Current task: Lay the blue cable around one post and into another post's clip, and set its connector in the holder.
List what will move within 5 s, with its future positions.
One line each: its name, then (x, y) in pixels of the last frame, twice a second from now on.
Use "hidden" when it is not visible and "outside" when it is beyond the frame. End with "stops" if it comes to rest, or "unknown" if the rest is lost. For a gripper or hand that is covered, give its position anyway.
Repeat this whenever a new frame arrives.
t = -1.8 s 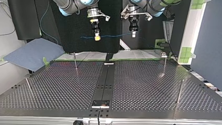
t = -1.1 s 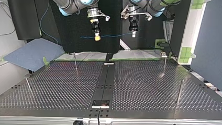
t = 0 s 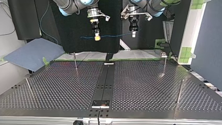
robot's left gripper: (134, 36) (134, 36) (134, 36) (134, 36) (134, 36) (134, 36) (134, 36) (134, 36) (134, 36) (132, 31) (131, 33)

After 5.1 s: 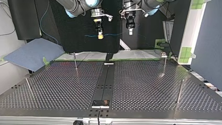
blue cable: (119, 34) (119, 39) (120, 44) (124, 48) (129, 51) (134, 54) (146, 60) (155, 68) (160, 73) (162, 76) (162, 78)
robot's left gripper: (131, 34) (133, 38) (137, 42) (146, 46) (156, 52) (173, 59) (192, 68) (207, 79) (211, 90) (215, 97) (216, 99)
robot's right gripper: (101, 36) (98, 40) (99, 47) (99, 54) (102, 54) (110, 55) (116, 59) (119, 66) (120, 69) (123, 71) (122, 72)

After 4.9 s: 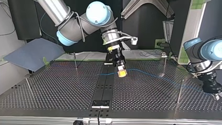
blue cable: (163, 78) (160, 79) (156, 80) (152, 81) (148, 82) (146, 81) (144, 79) (143, 77) (142, 75) (140, 71) (138, 70)
robot's left gripper: (217, 98) (212, 102) (203, 98) (198, 96) (194, 92) (190, 91) (184, 94) (184, 87) (178, 85) stops
robot's right gripper: (122, 72) (119, 73) (116, 74) (109, 77) (104, 74) (104, 72) (102, 69) (100, 66) (96, 62) (92, 53) (87, 44)

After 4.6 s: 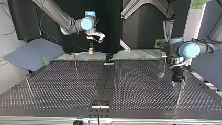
blue cable: (139, 70) (138, 70) (137, 69) (136, 68) (135, 67) (134, 66) (134, 64) (133, 61) (133, 61) (133, 62) (132, 63)
robot's right gripper: (92, 50) (85, 43) (79, 41) (76, 39) (73, 37) (75, 34) (73, 36) (71, 35) (68, 36) (64, 42) (58, 47)

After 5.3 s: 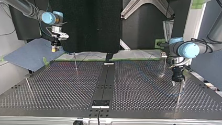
robot's left gripper: (179, 86) (179, 86) (178, 84) (178, 80) (168, 74) (163, 72) (163, 67) (171, 60) (181, 64) (199, 73) (209, 82)
robot's right gripper: (55, 50) (59, 49) (60, 48) (60, 49) stops

